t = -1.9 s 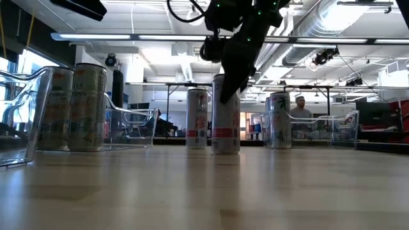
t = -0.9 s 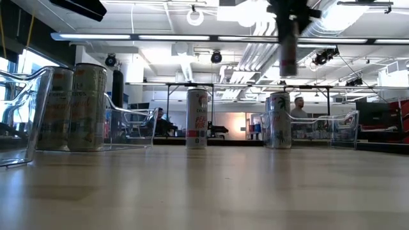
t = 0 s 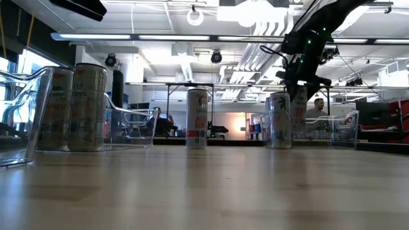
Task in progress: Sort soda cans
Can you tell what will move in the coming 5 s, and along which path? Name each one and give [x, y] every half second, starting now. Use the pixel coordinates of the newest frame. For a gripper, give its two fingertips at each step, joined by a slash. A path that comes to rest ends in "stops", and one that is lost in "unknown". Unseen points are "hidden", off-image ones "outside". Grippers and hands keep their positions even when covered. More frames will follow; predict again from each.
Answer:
white Peach Vibe can with red band: [298, 110] [298, 116] [298, 122] stops
white Peach Vibe can with red band: [197, 119] [197, 119] [197, 119] [197, 119] [197, 119] [197, 119] [198, 119] [198, 119] [200, 119] [201, 119] [205, 109]
robot's right gripper: [289, 103]/[301, 104] [284, 109]/[296, 110] [281, 108]/[296, 110] [272, 64]/[286, 68] [216, 31]/[217, 41] [195, 83]/[199, 87] [190, 91]/[195, 95] [191, 89]/[195, 93] [189, 89]/[194, 93] [193, 97]/[199, 100] [193, 103]/[199, 105]

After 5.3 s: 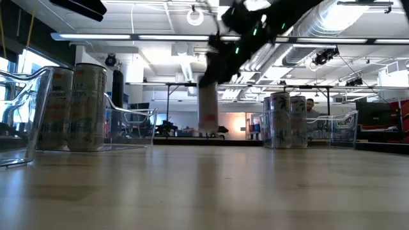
white Peach Vibe can with red band: [208, 103] [290, 54] [301, 93] [302, 113] [304, 120] stops
robot's left gripper: [103, 19]/[107, 13] [103, 19]/[107, 13] [104, 17]/[109, 12] [104, 17]/[109, 11] [104, 18]/[108, 12] [104, 18]/[108, 12] [121, 7]/[121, 3] [206, 4]/outside [230, 30]/[230, 24] stops
robot's right gripper: [198, 87]/[205, 89] [277, 24]/[289, 23] [291, 77]/[303, 75] [292, 103]/[305, 103] [287, 95]/[304, 97] [283, 52]/[298, 60] outside/[273, 8] outside outside outside outside

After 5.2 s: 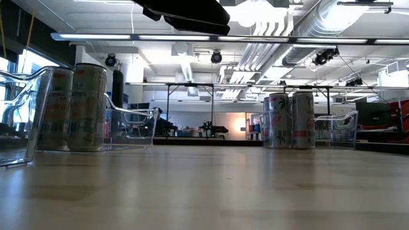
white Arctic Vibe can with blue band: hidden hidden [403, 99] [319, 99] [262, 97] [248, 98] [247, 98] [240, 98] [229, 97] [225, 98] [225, 98]
robot's left gripper: [229, 32]/[230, 23] [229, 32]/[230, 23] [231, 30]/[233, 21] [178, 68]/[176, 78] [133, 91]/[127, 108] [137, 94]/[132, 110] [182, 66]/[187, 71] [223, 74]/[229, 70] [209, 70]/[218, 72] [180, 70]/[182, 81] [206, 44]/[213, 21]
robot's right gripper: outside outside outside [317, 85]/[313, 93] [249, 81]/[245, 94] [218, 54]/[219, 62] outside [272, 101]/[267, 105] [268, 73]/[264, 92] [265, 74]/[268, 88] [263, 68]/[276, 77]

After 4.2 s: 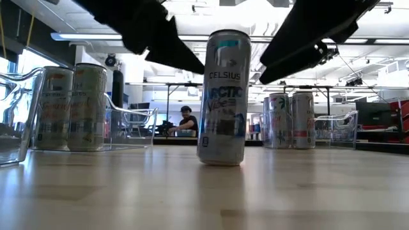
white Arctic Vibe can with blue band: [224, 97] [225, 98] [225, 99] [225, 99] [224, 100] [216, 100] [211, 86] [190, 27] hidden hidden hidden
robot's left gripper: [200, 67]/[206, 71] [182, 55]/[185, 56] [218, 42]/[223, 15] [218, 55]/[226, 36] [223, 55]/[227, 34] [221, 63]/[226, 45] [220, 65]/[224, 52] outside outside outside outside
robot's right gripper: [259, 65]/[260, 83] [267, 74]/[277, 85] [261, 66]/[275, 75] [260, 64]/[274, 74] [236, 88]/[249, 92] [212, 87]/[227, 92] [248, 98]/[258, 98] [260, 95]/[271, 96] [243, 95]/[258, 96] [235, 96]/[250, 95] [215, 98]/[231, 98]

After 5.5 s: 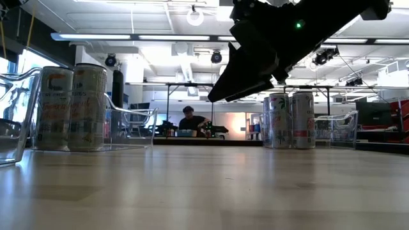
robot's left gripper: outside outside outside outside outside outside outside outside [160, 1]/outside [161, 7]/outside [161, 9]/outside
robot's right gripper: [209, 99]/[225, 100] [207, 100]/[224, 101] [204, 104]/[222, 107] [204, 104]/[222, 107] [204, 105]/[221, 108] [204, 105]/[221, 107] [205, 18]/[217, 34] outside outside outside outside

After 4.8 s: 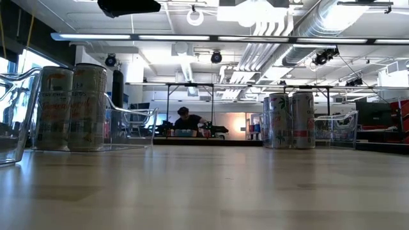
white Arctic Vibe can with blue band: hidden hidden hidden [404, 88] [263, 91] [225, 93] [229, 94] [229, 94] [226, 93] [223, 93] [220, 94]
robot's left gripper: [161, 7]/outside [160, 13]/outside [159, 13]/outside [159, 14]/outside [143, 41]/[140, 30] [132, 47]/[128, 36] [132, 47]/[128, 37] [145, 32]/[135, 9] [190, 34]/[186, 18] [194, 45]/[196, 38] [209, 25]/[204, 2]
robot's right gripper: outside outside outside outside [275, 55]/[278, 70] [232, 69]/[242, 87] [210, 38]/[222, 62] outside [291, 93]/[280, 95] [255, 78]/[252, 93] [319, 31]/[310, 53]

